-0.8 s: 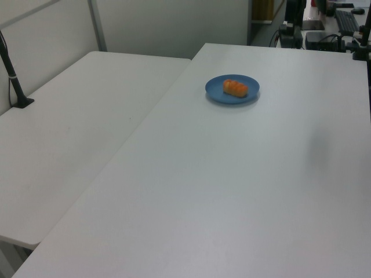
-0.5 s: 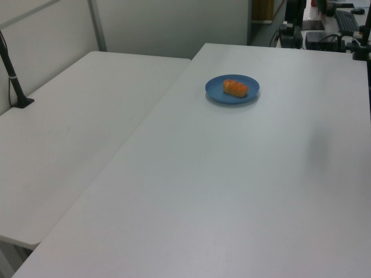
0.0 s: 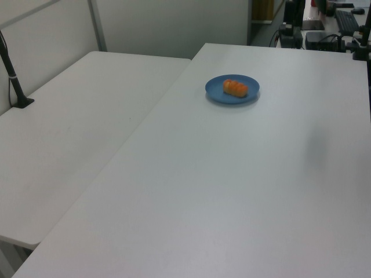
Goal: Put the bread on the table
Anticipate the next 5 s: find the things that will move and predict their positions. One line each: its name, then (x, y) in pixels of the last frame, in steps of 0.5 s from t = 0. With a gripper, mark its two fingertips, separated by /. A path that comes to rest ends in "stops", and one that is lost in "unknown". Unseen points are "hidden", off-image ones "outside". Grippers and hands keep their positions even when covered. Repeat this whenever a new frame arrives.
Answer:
golden bread roll: (235, 88) (235, 88) (235, 88) (235, 88) (235, 88) (235, 88) (235, 88) (234, 87) (233, 82) (234, 66) (236, 60)
gripper: (296, 26)/(289, 36) (286, 21)/(276, 30) (265, 36)/(253, 45) (249, 60)/(236, 68) (244, 72)/(231, 81) (243, 81)/(231, 90) (242, 85)/(231, 93) (236, 88)/(233, 90) (234, 84)/(233, 85) (235, 67)/(233, 68) (237, 56)/(236, 57)

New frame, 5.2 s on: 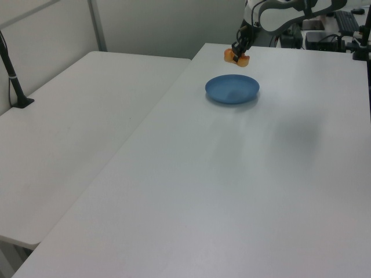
golden bread roll: (237, 58) (224, 69) (221, 84) (251, 108) (276, 139) (294, 163) (300, 173) (304, 175) (306, 178) stops
gripper: (237, 60)/(236, 61) (225, 71)/(223, 72) (219, 84)/(218, 85) (251, 107)/(250, 110) (276, 138)/(274, 141) (297, 164)/(296, 168) (301, 173)/(300, 177) (306, 170)/(302, 186) (309, 169)/(306, 185) (297, 141)/(292, 159) (284, 82)/(279, 100)

